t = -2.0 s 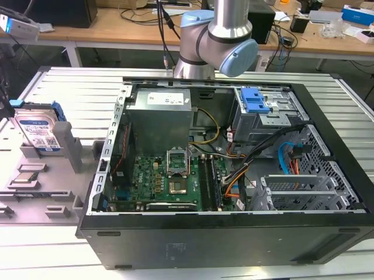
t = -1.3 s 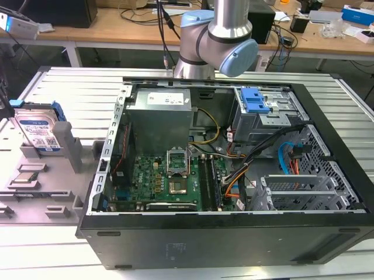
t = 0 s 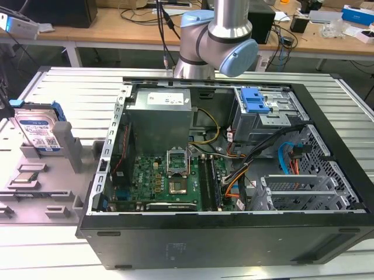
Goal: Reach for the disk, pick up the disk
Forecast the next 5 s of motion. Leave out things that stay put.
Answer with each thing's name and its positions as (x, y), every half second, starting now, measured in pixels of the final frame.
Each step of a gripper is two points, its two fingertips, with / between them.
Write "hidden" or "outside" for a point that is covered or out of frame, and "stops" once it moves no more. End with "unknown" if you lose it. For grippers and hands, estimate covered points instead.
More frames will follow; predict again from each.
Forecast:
black two-finger gripper: (9, 117)/(11, 113) (9, 117)/(11, 113) (9, 117)/(12, 113) (9, 117)/(12, 113) (9, 116)/(13, 113) (9, 116)/(13, 113) (9, 116)/(13, 113) (8, 117)/(13, 112) (6, 119)/(14, 111) (2, 121)/(16, 108) (2, 121)/(18, 107)

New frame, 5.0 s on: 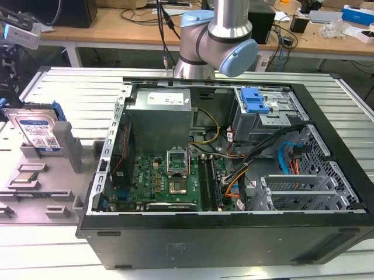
black two-finger gripper: (2, 121)/(18, 107) (6, 114)/(22, 100) (9, 109)/(24, 96) (10, 108)/(25, 94) (10, 107)/(25, 93) (11, 106)/(26, 93) (12, 106)/(26, 93) (13, 107)/(27, 93) (14, 108)/(27, 95) (15, 110)/(28, 97) (17, 114)/(29, 101)

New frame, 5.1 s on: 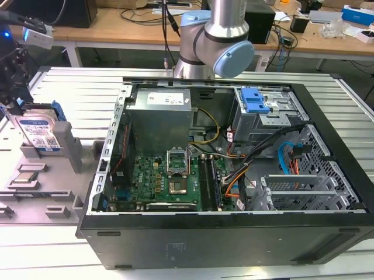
hard disk in blue caddy: (39, 129) (39, 129) (39, 129) (39, 129) (39, 128) (40, 127) (40, 127) (39, 126) (38, 123) (37, 120) (36, 118)
black two-finger gripper: (18, 114)/(29, 101) (20, 119)/(31, 106) (23, 124)/(34, 111) (24, 125)/(34, 112) (25, 125)/(33, 114) (25, 125)/(32, 116) (25, 125)/(32, 116) (24, 123)/(31, 114) (23, 121)/(29, 111) (21, 118)/(28, 109) (19, 115)/(26, 106)

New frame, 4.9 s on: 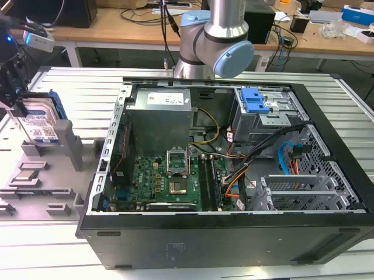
hard disk in blue caddy: (37, 118) (35, 114) (34, 110) (32, 106) (30, 101) (28, 96) (27, 90) (24, 84) (20, 77) (16, 66) (11, 55)
black two-finger gripper: (20, 116)/(26, 107) (17, 111)/(24, 102) (14, 107)/(21, 97) (12, 102)/(19, 92) (9, 96)/(16, 87) (6, 91)/(13, 82) (3, 85)/(10, 76) (1, 78)/(6, 70) (0, 72)/(3, 64) outside outside

